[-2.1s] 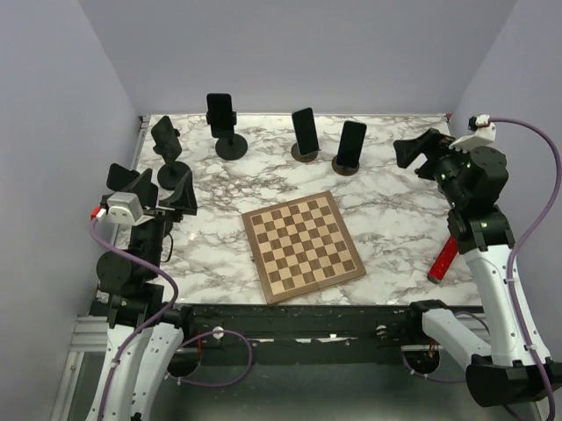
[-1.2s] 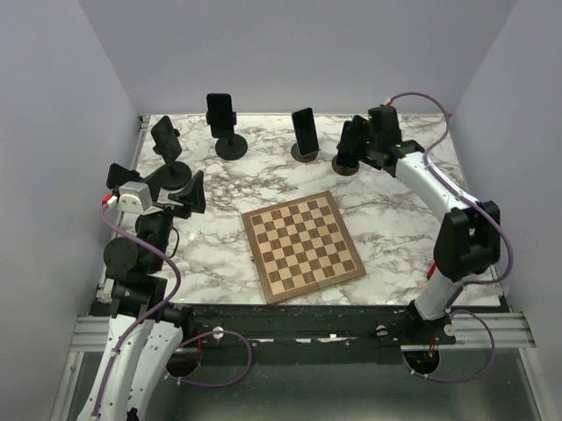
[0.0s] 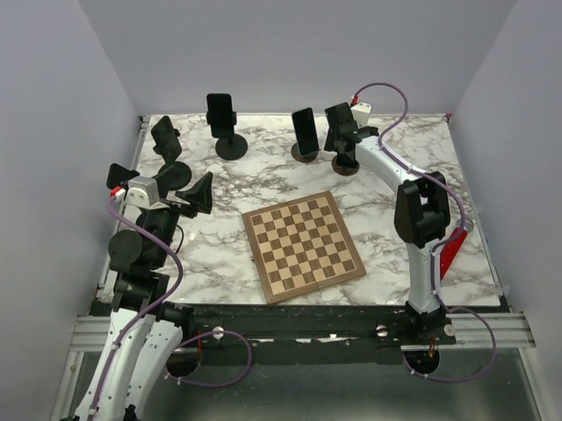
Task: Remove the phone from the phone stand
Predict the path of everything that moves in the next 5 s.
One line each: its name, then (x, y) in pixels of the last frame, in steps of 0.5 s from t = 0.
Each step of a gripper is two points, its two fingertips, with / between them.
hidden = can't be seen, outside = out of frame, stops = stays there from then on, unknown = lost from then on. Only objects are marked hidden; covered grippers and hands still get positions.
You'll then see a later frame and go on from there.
black phone with blue edge: (351, 145) (351, 145) (351, 145) (352, 139) (364, 142) (395, 163) (422, 184) (424, 198) stops
robot's left gripper: (177, 166)/(210, 171) (180, 165)/(212, 171) (181, 165)/(213, 171) (183, 165)/(215, 171) (184, 165)/(216, 172) (185, 166)/(217, 173) (186, 167)/(219, 175) stops
robot's right gripper: (338, 147)/(364, 154) (341, 144)/(365, 151) (342, 144)/(363, 150) (342, 140)/(363, 145) (353, 124)/(375, 132) (422, 153)/(435, 171) (418, 177)/(423, 198) (422, 190)/(422, 211) (423, 183)/(426, 209) (418, 171)/(427, 197) (332, 152)/(355, 156)

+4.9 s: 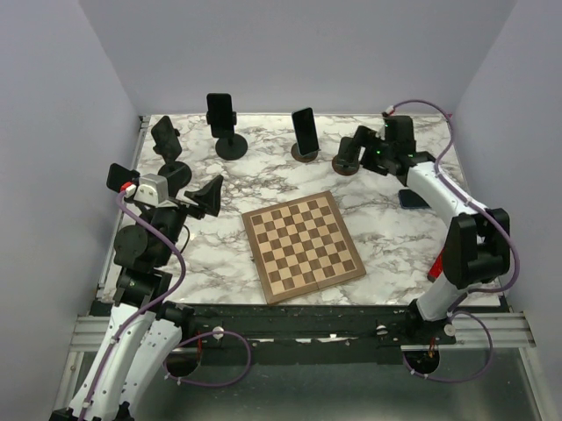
black phone with silver edge: (306, 132) (306, 132) (306, 132) (306, 131) (306, 131) (306, 130) (318, 118) (331, 106) (356, 96) (418, 151) (409, 174)
robot's right gripper: (343, 156)/(366, 165) (307, 137)/(331, 134) (296, 136)/(320, 129) (296, 144)/(318, 136) (294, 137)/(317, 131) (292, 134)/(313, 129) (293, 134)/(312, 129) (298, 116)/(319, 114) (350, 86)/(370, 99) (418, 140)/(422, 162) (408, 166)/(409, 187)

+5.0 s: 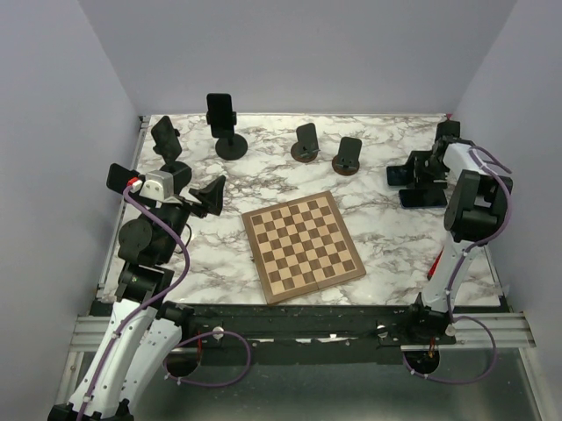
robot's left gripper: (192, 167)/(224, 175) (192, 167)/(224, 175) (192, 167)/(224, 175) (192, 167)/(224, 175) (192, 167)/(224, 175) (192, 167)/(224, 175) (195, 168)/(226, 174) (184, 164)/(216, 161) (128, 212)/(153, 190) (127, 211)/(149, 193) (123, 201)/(139, 191)
robot's right gripper: (408, 166)/(409, 187) (410, 168)/(411, 188) (414, 169)/(415, 189) (419, 170)/(420, 190) (418, 168)/(420, 190) (419, 165)/(421, 189) (415, 127)/(427, 152) (305, 156)/(328, 161) (273, 177)/(291, 176) (277, 175)/(293, 171) (277, 178)/(293, 172)

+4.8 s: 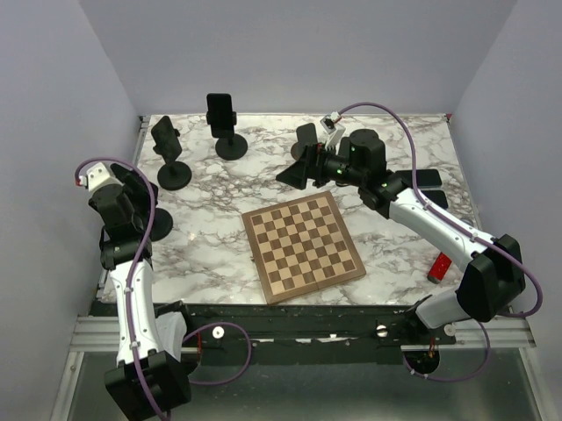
all-black phone: (135, 183) (144, 181) (157, 181) (192, 189) (208, 191) stops
black clamp phone stand with round base: (148, 210) (150, 208) (159, 207) (200, 213) (214, 216) stops
robot's left gripper: (123, 202)/(142, 190) (130, 198)/(137, 194) (152, 191)/(159, 188) (186, 199)/(192, 197) (199, 202)/(208, 201) (195, 207)/(209, 205) (194, 200)/(201, 199) (197, 198)/(202, 197) (199, 202)/(207, 201) stops
robot's right gripper: (277, 177)/(293, 172) (277, 180)/(293, 174) (273, 182)/(288, 177) (238, 197)/(256, 186) (222, 203)/(242, 189) (219, 199)/(239, 185) (217, 198)/(238, 184) (200, 183)/(221, 169) (200, 190)/(222, 174) (192, 189)/(214, 171) (186, 190)/(212, 173)

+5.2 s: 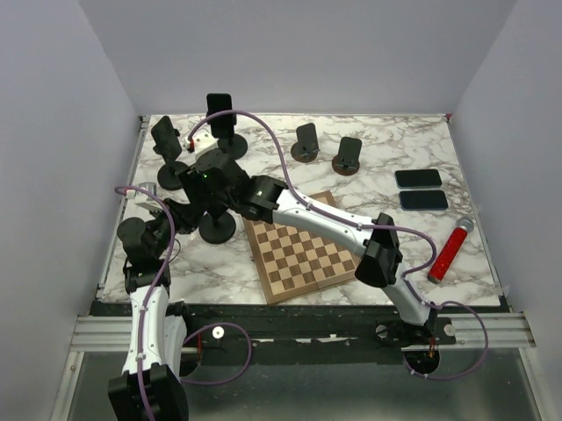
all-black phone: (208, 191) (208, 191) (210, 188) (214, 183) stops
robot's left gripper: (202, 202)/(206, 201) (200, 201)/(206, 201) (200, 202)/(213, 200) (201, 196)/(210, 195) (203, 190)/(211, 190) (205, 187)/(211, 186) (205, 186)/(209, 186) stops
robot's right gripper: (188, 188)/(213, 173) (191, 186)/(210, 174) (193, 183)/(213, 169) (197, 179)/(215, 164) (196, 180)/(213, 165) (195, 179)/(213, 165) (195, 175)/(214, 161) (196, 174)/(213, 160) (197, 174)/(211, 159) (200, 175)/(208, 159) (206, 175)/(211, 159)

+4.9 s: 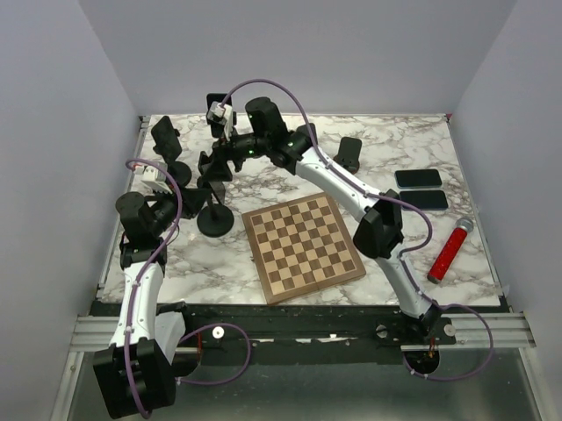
all-black phone: (212, 180) (217, 176) (244, 156) (306, 154) (377, 169) (407, 193) (416, 217) (411, 226) stops
black clamp phone stand with round base: (212, 206) (210, 204) (193, 203) (160, 213) (153, 215) (153, 215) hidden hidden hidden (153, 215) (153, 215)
robot's left gripper: (204, 189)/(208, 190) (204, 186)/(208, 186) (186, 189)/(190, 188) (147, 201)/(152, 198) (130, 217)/(151, 200) (125, 187)/(153, 168) (155, 171)/(187, 162) (153, 173)/(186, 165) (151, 173)/(185, 165) (146, 163)/(175, 152) (146, 144)/(168, 138)
robot's right gripper: (205, 175)/(211, 159) (207, 167)/(214, 157) (232, 138)/(244, 131) (294, 141)/(315, 139) (376, 152)/(396, 162) (420, 179)/(432, 197) (424, 204)/(432, 223) (421, 216)/(426, 236) (426, 205)/(433, 232) (374, 165)/(394, 182) (284, 182)/(305, 182)

